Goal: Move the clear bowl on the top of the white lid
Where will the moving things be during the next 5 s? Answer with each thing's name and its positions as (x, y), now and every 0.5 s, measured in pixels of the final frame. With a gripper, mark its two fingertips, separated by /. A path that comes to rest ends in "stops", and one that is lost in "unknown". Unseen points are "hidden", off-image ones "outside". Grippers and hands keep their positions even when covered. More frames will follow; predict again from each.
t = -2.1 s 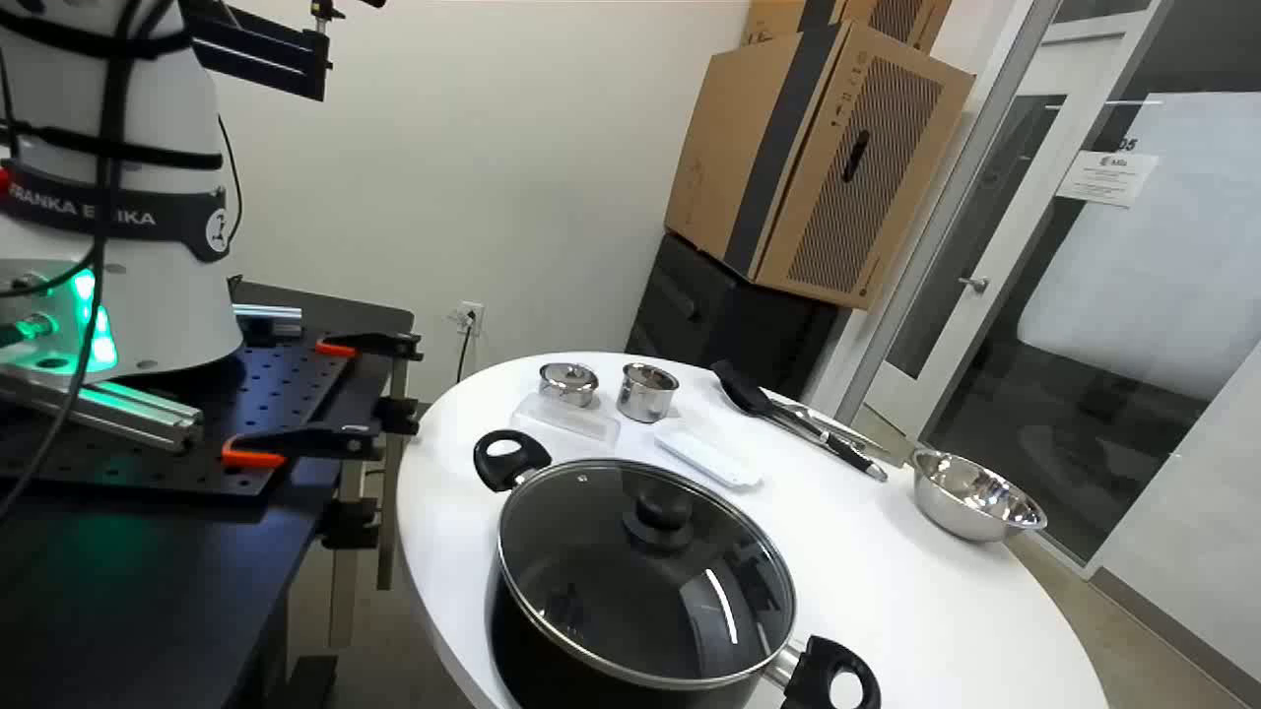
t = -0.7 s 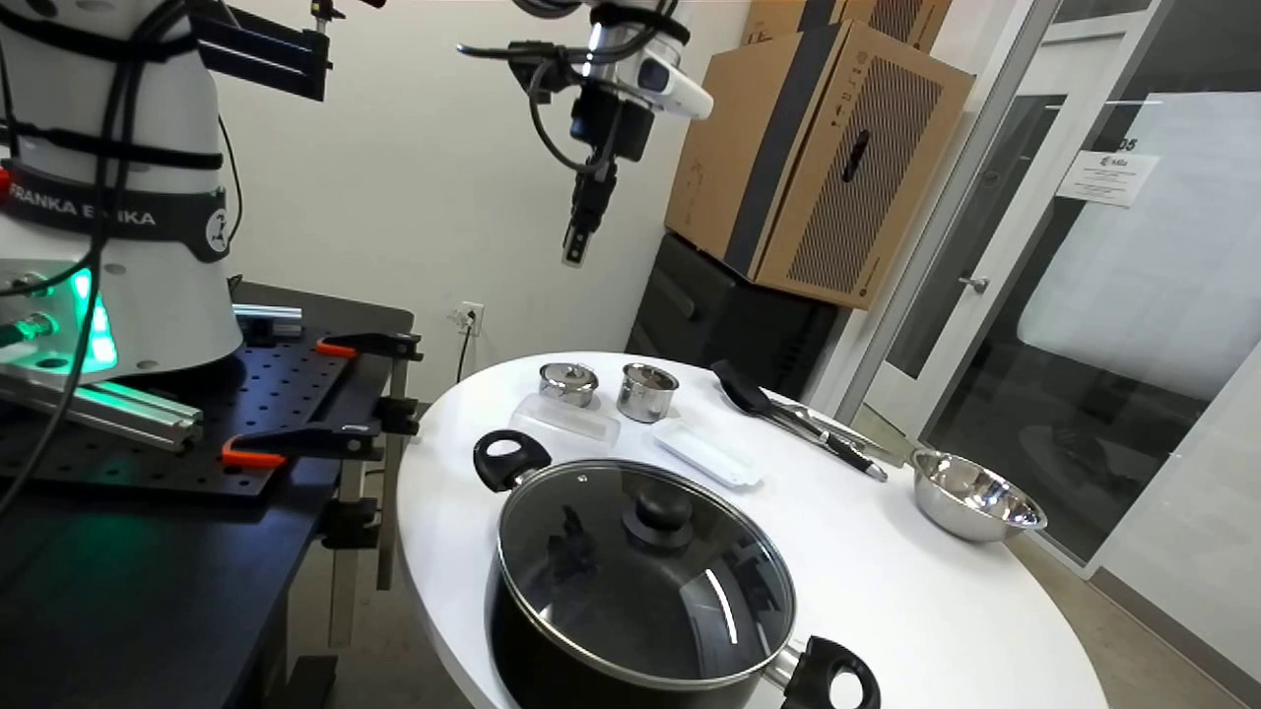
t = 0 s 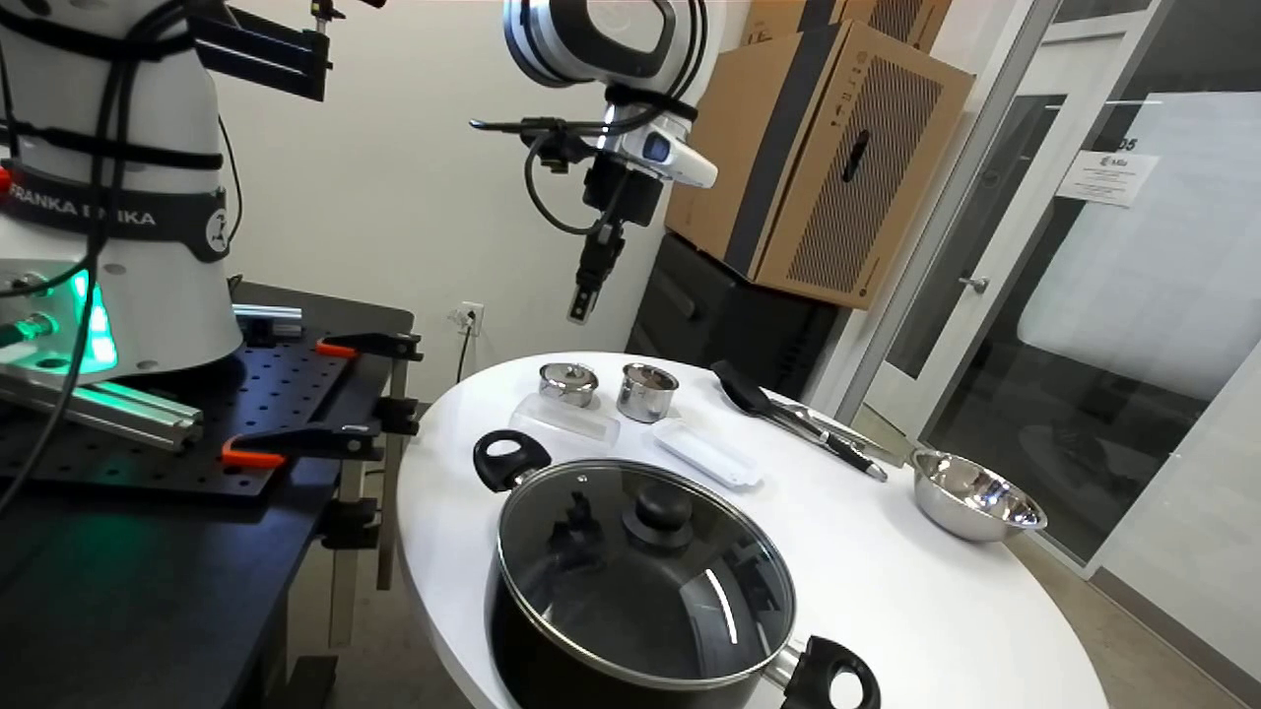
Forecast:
clear plastic container: (564, 427) (564, 427) (564, 427) (564, 427) (564, 427) (564, 428) (564, 428) (564, 429) (565, 427) (584, 411) (642, 389)
gripper: (579, 324)/(585, 312) (558, 345)/(564, 332) (562, 377)/(567, 362) (572, 408)/(575, 388) (583, 426)/(583, 404) (586, 433)/(585, 411) (585, 438)/(585, 416) (578, 445)/(580, 423) (581, 446)/(585, 425) (591, 430)/(596, 410) (667, 397)/(670, 380)

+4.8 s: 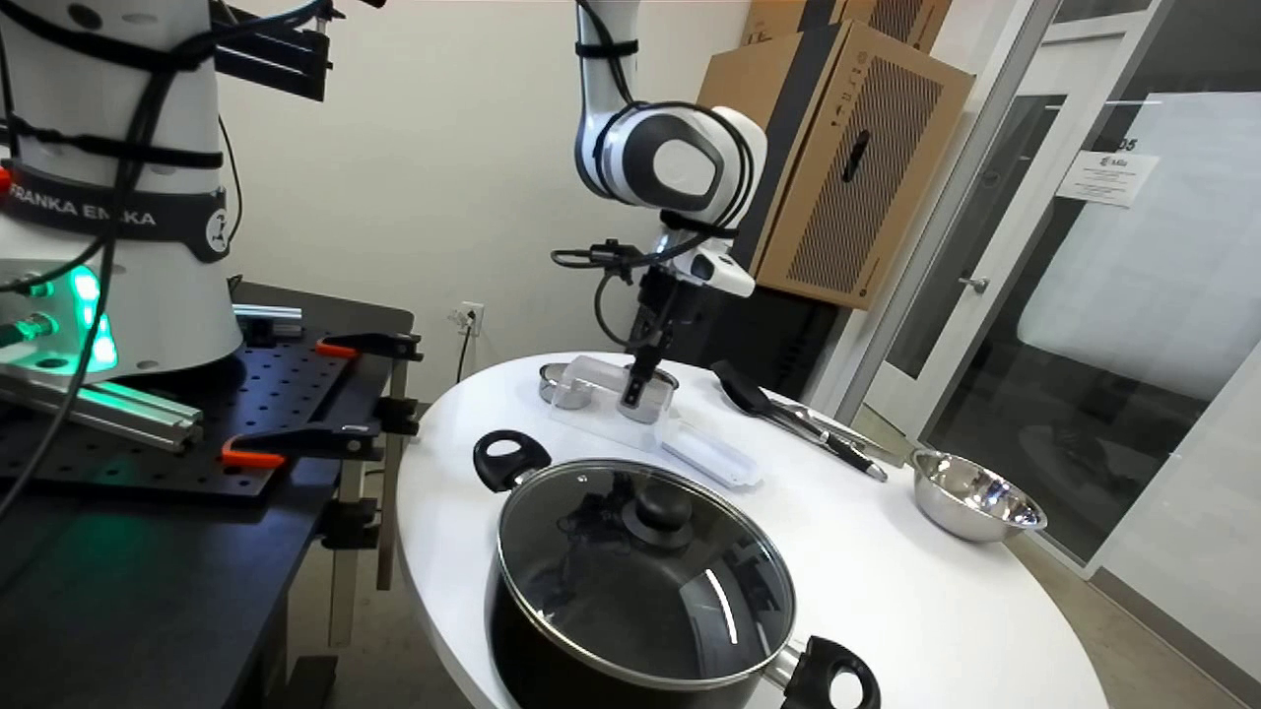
clear plastic container: (613, 388) (685, 392) (684, 396) (681, 404) (699, 408) (711, 413) (717, 418) stops
gripper: (629, 407)/(634, 389) (701, 396)/(705, 380) (702, 403)/(706, 387) (680, 417)/(690, 403) (702, 416)/(720, 402) (713, 420)/(733, 410) (723, 428)/(742, 419) stops

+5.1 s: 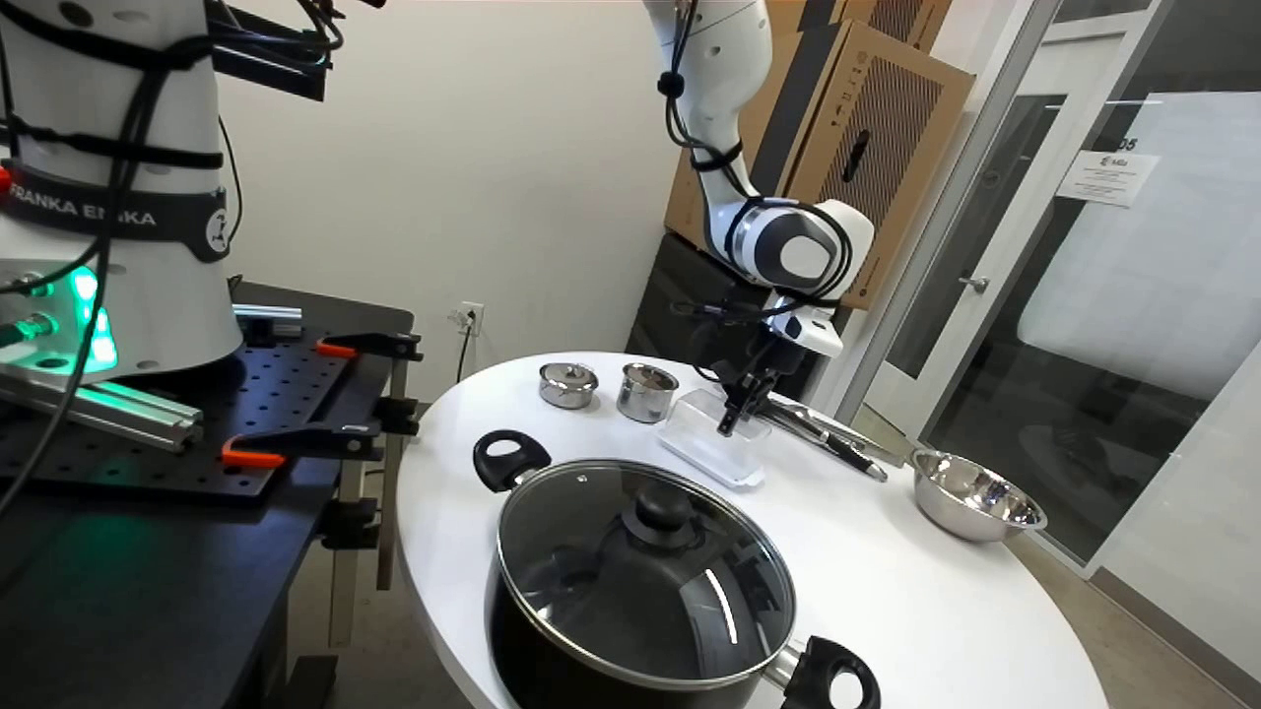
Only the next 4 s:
gripper: (723, 435)/(739, 425) (723, 431)/(738, 421) (715, 435)/(730, 424) (716, 435)/(732, 424) (718, 435)/(734, 424) (719, 435)/(735, 424) (721, 436)/(738, 424) (727, 426)/(744, 414) (744, 370)/(755, 355)

